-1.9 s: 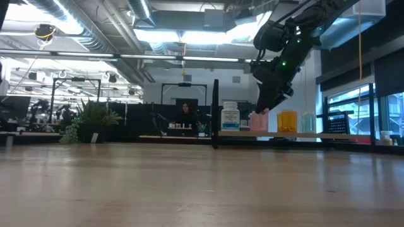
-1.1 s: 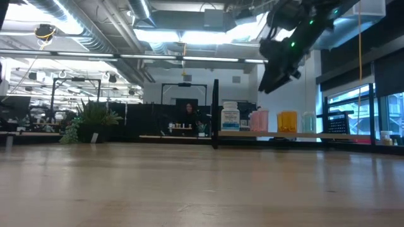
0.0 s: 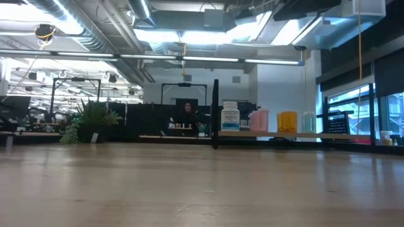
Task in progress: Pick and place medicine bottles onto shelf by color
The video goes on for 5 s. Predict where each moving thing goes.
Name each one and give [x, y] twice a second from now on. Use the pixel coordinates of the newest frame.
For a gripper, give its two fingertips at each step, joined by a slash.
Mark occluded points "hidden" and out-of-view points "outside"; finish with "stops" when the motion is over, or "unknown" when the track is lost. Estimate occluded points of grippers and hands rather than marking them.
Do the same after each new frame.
robot's right gripper: [287, 14]/[274, 20] outside/[282, 8] outside/[284, 5] stops

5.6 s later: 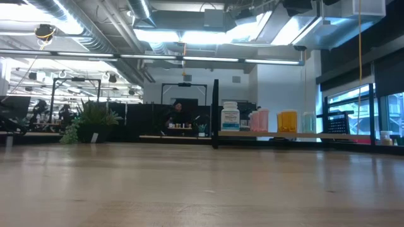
white melatonin bottle: hidden hidden hidden [1, 38] [95, 43] [171, 69] [185, 102] [192, 128] stops
robot's left gripper: outside outside outside outside [120, 30]/[122, 11] [175, 68]/[184, 58] [185, 104]/[194, 99] [192, 124]/[202, 122] [191, 125]/[202, 123] [189, 125]/[203, 123] [185, 122]/[207, 119]

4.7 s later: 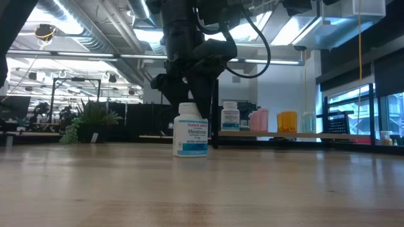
robot's left gripper: [188, 126]/[204, 122] [187, 109]/[209, 104] [167, 63]/[185, 60] [145, 36]/[170, 23] [119, 9]/outside outside outside outside outside [93, 5]/outside [146, 27]/[163, 7]
robot's right gripper: outside/[284, 5] outside/[284, 5] outside/[284, 5] outside/[284, 5] outside/[281, 6] outside/[278, 1] [280, 9]/[265, 20] [241, 41]/[227, 50] [234, 42]/[224, 50] [251, 24]/[240, 33] [284, 3]/[272, 16]

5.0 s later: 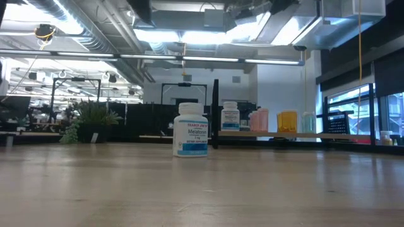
white melatonin bottle: [191, 130] [191, 130] [191, 130] [190, 130] [190, 130] [190, 130] [189, 130] [188, 130] [186, 130] [186, 130] [194, 112]
robot's left gripper: [146, 27]/[163, 7] [180, 56]/[203, 37] [182, 97]/[203, 88] [185, 113]/[206, 107] [182, 124]/[203, 120] [182, 123]/[203, 121] [182, 123]/[203, 120] [182, 123]/[203, 120] [182, 131]/[202, 130] [184, 131]/[200, 130] [185, 132]/[198, 130]
robot's right gripper: [284, 3]/[272, 16] outside outside stops

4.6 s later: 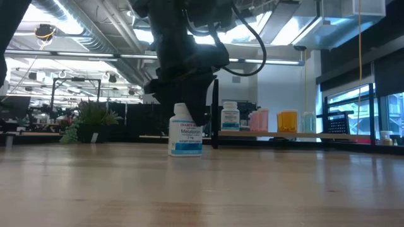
white melatonin bottle: [186, 130] [196, 108] [207, 86] [222, 80] [240, 84] [245, 99] [247, 117] [248, 124] [248, 125] [247, 126] [245, 129]
robot's left gripper: [184, 131]/[199, 130] [185, 132]/[197, 130] [205, 106]/[216, 101] [224, 56]/[232, 48] [239, 73]/[247, 66] [246, 108]/[255, 105] [246, 124]/[255, 122] stops

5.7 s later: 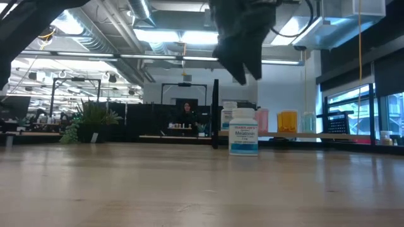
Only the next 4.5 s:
robot's left gripper: [244, 88]/[258, 84] [221, 55]/[236, 50] [190, 22]/[206, 11] outside outside outside stops
robot's right gripper: outside outside outside outside [274, 29]/[262, 41] [246, 87]/[242, 92] [245, 105]/[243, 109] [249, 100]/[247, 108] [246, 100]/[245, 109] [241, 100]/[240, 109]

